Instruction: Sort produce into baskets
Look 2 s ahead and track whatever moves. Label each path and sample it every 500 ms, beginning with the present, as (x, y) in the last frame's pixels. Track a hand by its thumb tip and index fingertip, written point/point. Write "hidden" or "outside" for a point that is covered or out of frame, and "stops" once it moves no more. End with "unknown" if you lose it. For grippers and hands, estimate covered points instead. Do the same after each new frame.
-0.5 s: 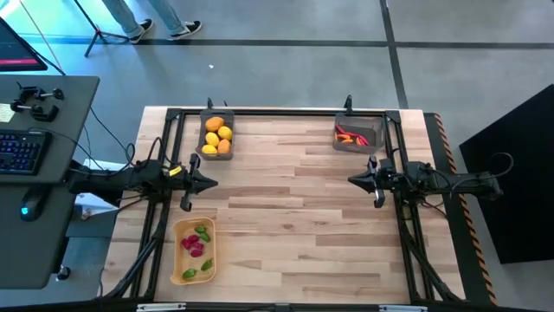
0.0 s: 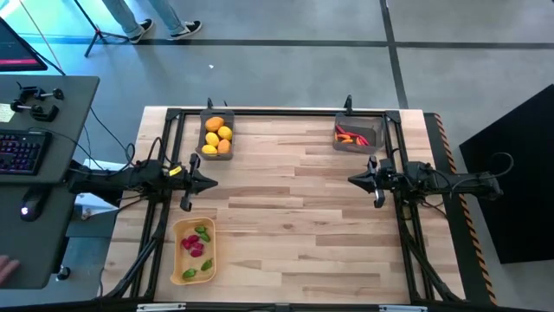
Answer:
human hand: (0, 259)/(8, 257) (5, 225)/(40, 217) (12, 214)/(41, 207) (20, 203)/(43, 198) (27, 192)/(44, 189)

